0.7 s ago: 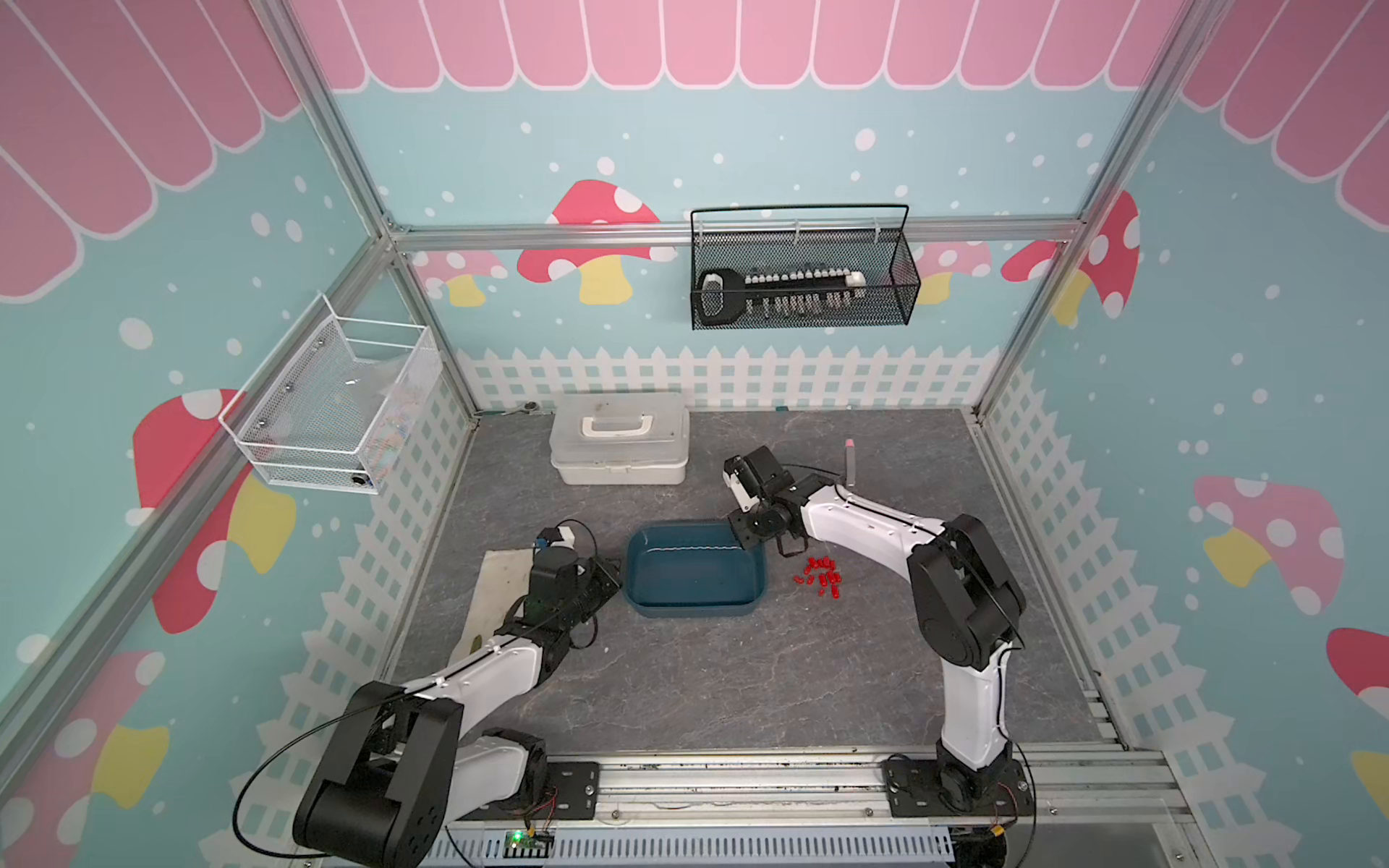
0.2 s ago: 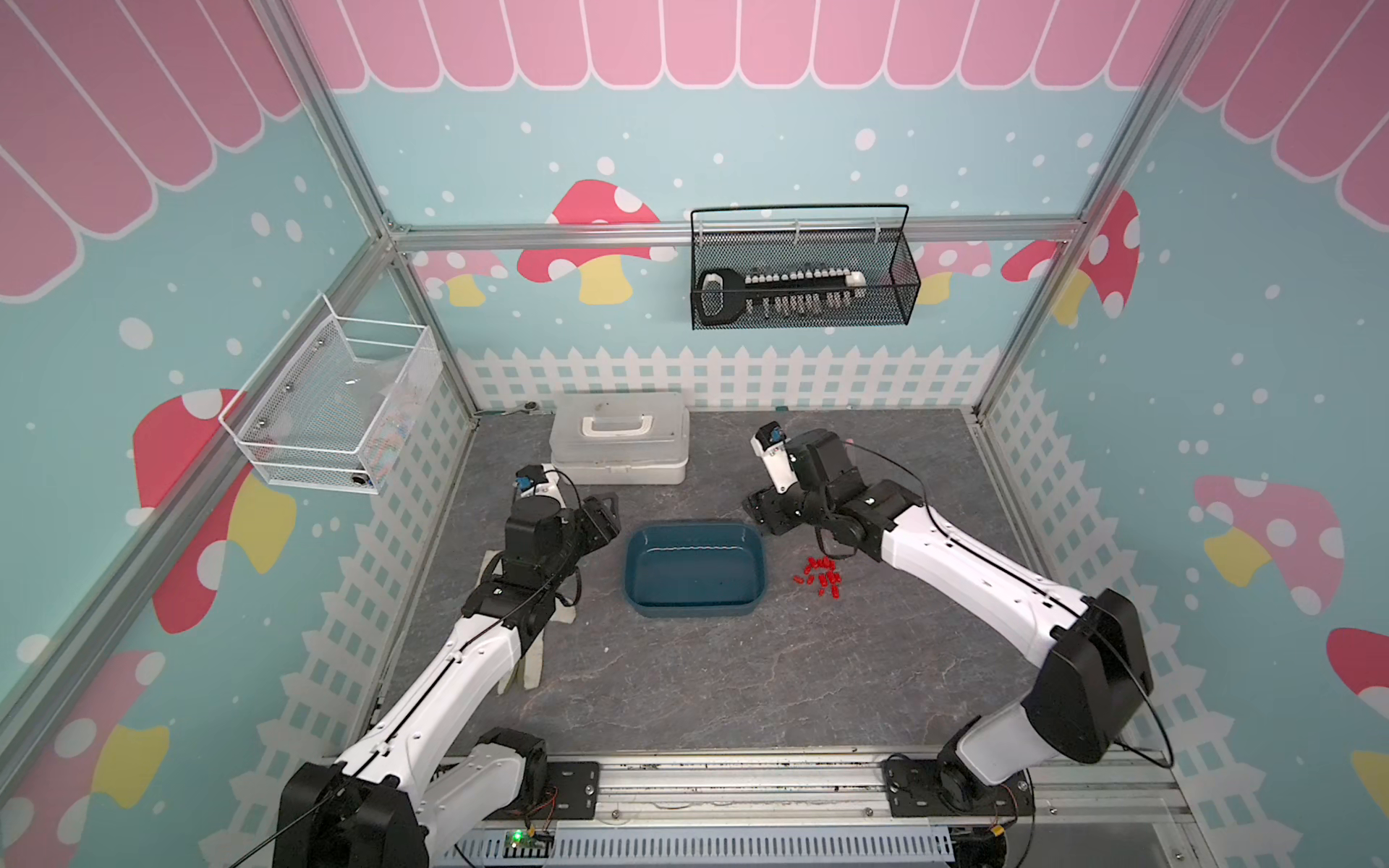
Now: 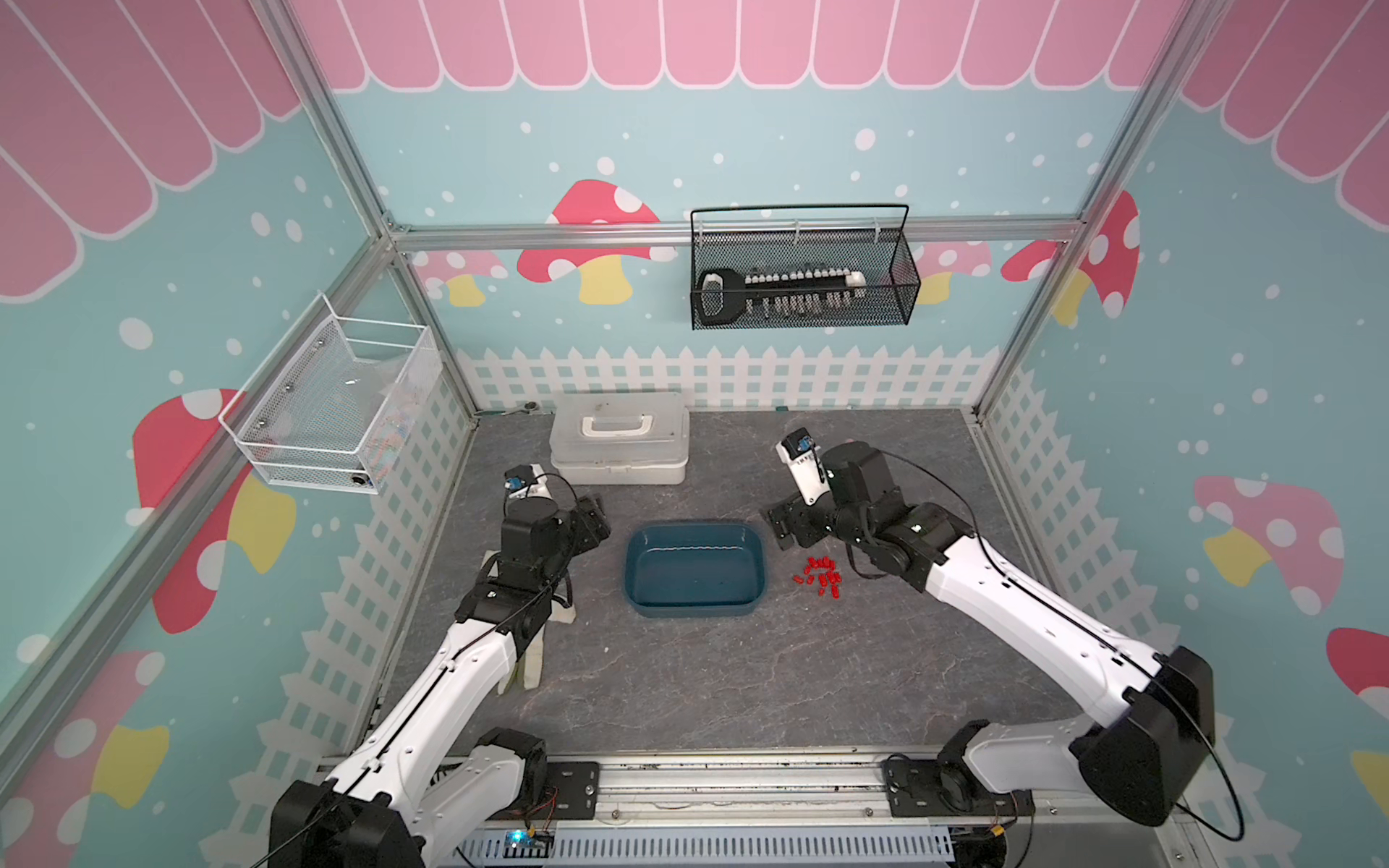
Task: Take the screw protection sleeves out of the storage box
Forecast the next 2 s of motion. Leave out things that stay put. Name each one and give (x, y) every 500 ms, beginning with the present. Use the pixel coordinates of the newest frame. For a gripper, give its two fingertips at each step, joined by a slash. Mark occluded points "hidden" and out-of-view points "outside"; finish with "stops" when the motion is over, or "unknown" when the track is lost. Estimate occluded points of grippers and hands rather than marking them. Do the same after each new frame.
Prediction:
robot's left gripper: (559, 515)/(599, 497) (520, 530)/(570, 519) (531, 529)/(581, 522) (538, 520)/(588, 516) (539, 520)/(589, 516)
robot's right gripper: (763, 510)/(812, 481) (867, 527)/(924, 506) (893, 540)/(949, 528) (885, 530)/(941, 521) (878, 528)/(932, 519)

